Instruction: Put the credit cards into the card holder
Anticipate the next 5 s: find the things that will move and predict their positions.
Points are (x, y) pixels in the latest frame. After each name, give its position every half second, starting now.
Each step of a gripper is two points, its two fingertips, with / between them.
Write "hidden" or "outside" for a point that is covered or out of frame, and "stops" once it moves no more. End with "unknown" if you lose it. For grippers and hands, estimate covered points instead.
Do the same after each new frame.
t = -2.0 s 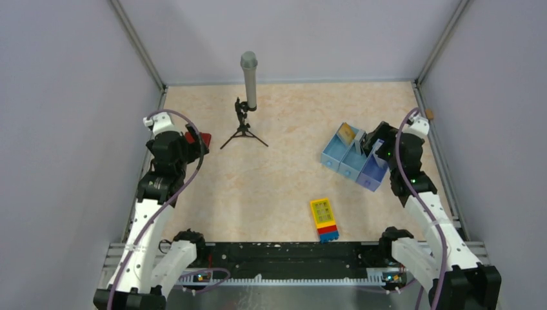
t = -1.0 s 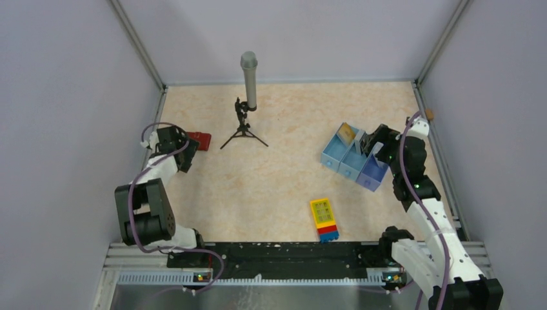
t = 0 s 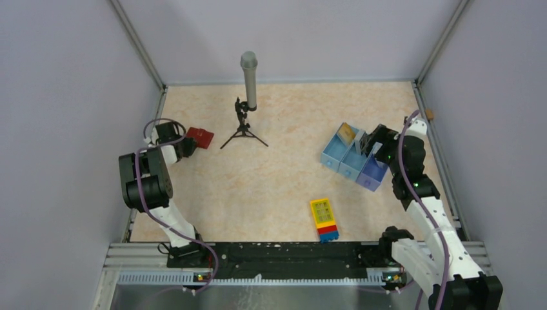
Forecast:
red card holder: (199, 138) (206, 152) (220, 181) (245, 187) (257, 187) (267, 187) (268, 188) (272, 185) (271, 177) (265, 174) (263, 176)
robot's left gripper: (195, 145)/(195, 143) (198, 158)/(198, 158) (214, 186)/(214, 186) (246, 199)/(246, 199) (253, 187)/(253, 187) (258, 189)/(258, 189) (258, 190)/(258, 190) (247, 177)/(261, 171) (245, 173)/(254, 154) (256, 184)/(262, 163) (258, 176)/(259, 170)
robot's right gripper: (366, 137)/(389, 145) (365, 137)/(388, 145) (349, 140)/(369, 143) (310, 178)/(323, 176) (288, 189)/(301, 188) (269, 175)/(279, 172) (266, 177)/(270, 176) (278, 171)/(278, 170) (273, 169)/(274, 169) (266, 171)/(266, 170) (260, 180)/(260, 180)

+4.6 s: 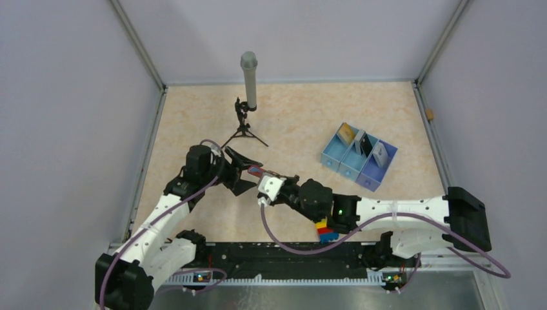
red card holder: (264, 174) (263, 176) (262, 178) (256, 176) (246, 168) (249, 168) (252, 170) (256, 176) stops
robot's left gripper: (257, 182)/(262, 165) (258, 177)/(260, 168) (258, 175)/(260, 169) (251, 169)/(251, 169) (237, 158)/(237, 158) (242, 157)/(242, 157) (246, 161)/(247, 160) (255, 169)/(255, 169) (257, 168)/(257, 168) stops
robot's right gripper: (264, 173)/(264, 172) (260, 180)/(260, 179) (257, 183)/(257, 182) (255, 195)/(267, 175) (274, 153)/(288, 150) (259, 160)/(266, 159) (259, 156)/(259, 156) (261, 160)/(263, 160) (276, 159)/(281, 152) (268, 170)/(270, 165) (260, 177)/(261, 172)

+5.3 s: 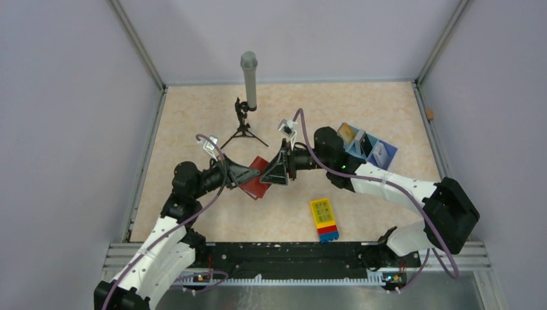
red card holder: (257, 177) (256, 177) (256, 178) (256, 181) (250, 184) (245, 188) (244, 191) (245, 194) (249, 198) (257, 199) (261, 198)
robot's left gripper: (259, 170)/(259, 170) (258, 171)/(258, 170) (258, 172)/(258, 172) (257, 173)/(257, 173) (251, 175)/(252, 175) (243, 182)/(243, 182) (242, 186)/(242, 186) (241, 187)/(241, 187) (237, 192)/(243, 187) (234, 195)/(250, 186) (250, 192)/(268, 188)
robot's right gripper: (260, 179)/(262, 173) (262, 182)/(264, 175) (261, 183)/(261, 180) (261, 185)/(261, 185) (264, 198)/(267, 190) (266, 196)/(278, 195) (258, 197)/(268, 198) (256, 199)/(262, 199) (260, 198)/(260, 198) (273, 196)/(273, 196) (275, 195)/(275, 195)

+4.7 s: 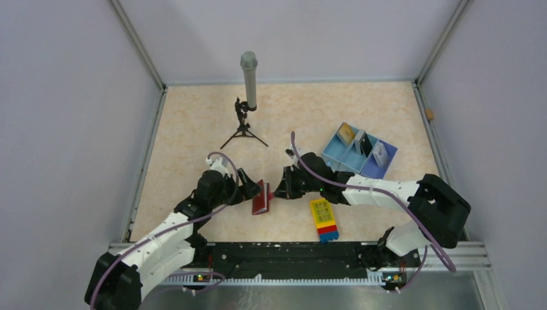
robot's left gripper: (245, 194)/(261, 188) (250, 192)/(270, 190) (249, 194)/(269, 192) (246, 193)/(266, 192) (239, 192)/(260, 190) (230, 194)/(251, 191) (220, 197)/(240, 193) (222, 200)/(241, 196) (225, 198)/(246, 193) (229, 195)/(250, 190) (224, 192)/(247, 184)
robot's right gripper: (274, 194)/(274, 194) (275, 195)/(275, 195) (276, 195)/(276, 195) (276, 195)/(276, 195) (278, 195)/(278, 195) (280, 194)/(280, 194) (281, 193)/(281, 193) (285, 193)/(291, 193) (296, 173)/(311, 171) (324, 145)/(344, 145) (329, 133)/(347, 134)

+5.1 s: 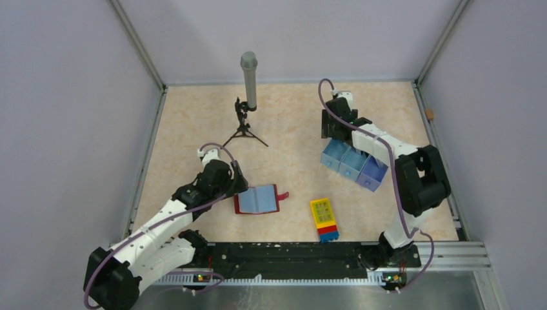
gold credit card: hidden hidden (345, 134) (345, 134) (344, 133) (344, 133) (344, 133) (344, 133) (327, 139) (298, 160) (285, 178)
robot's left gripper: (223, 190)/(245, 182) (221, 189)/(243, 180) (222, 191)/(244, 182) (223, 191)/(244, 183) (222, 193)/(243, 184) (221, 193)/(243, 185) (221, 194)/(243, 186) (220, 195)/(242, 187) (234, 176)/(255, 175) (264, 173)/(275, 181) (278, 187)/(280, 190)
robot's right gripper: (329, 132)/(346, 132) (334, 130)/(344, 130) (339, 128)/(342, 128) (342, 126)/(343, 126) (342, 125)/(343, 125) (339, 126)/(341, 126) (340, 123)/(340, 123) (341, 122)/(341, 122) (339, 110)/(339, 110) (299, 160)/(299, 160) (289, 168)/(289, 168)

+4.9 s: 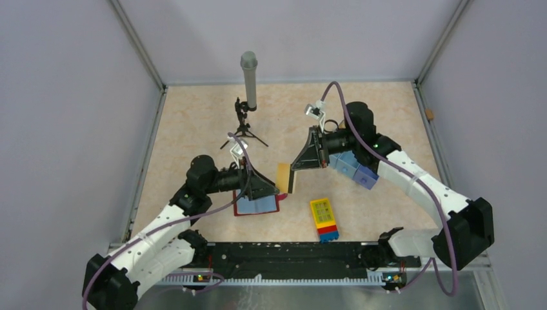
gold credit card: (285, 178) (284, 181) (282, 178) (277, 182) (276, 185) (279, 188) (277, 179) (275, 170) (272, 167) (270, 170) (270, 173)
robot's left gripper: (276, 185)/(279, 190) (283, 191)/(283, 191) (277, 181)/(277, 181) (272, 177)/(272, 177) (273, 179)/(273, 179) (278, 183)/(278, 183) (270, 176)/(279, 177) (271, 169)/(275, 168) (271, 163)/(273, 162) stops
robot's right gripper: (290, 167)/(290, 167) (286, 169)/(286, 168) (282, 170)/(283, 166) (279, 170)/(280, 168) (281, 182)/(282, 179) (279, 189)/(279, 188) (278, 185)/(278, 185) (274, 169)/(274, 169) (271, 166)/(271, 166) (268, 169)/(268, 169) (271, 172)/(273, 171)

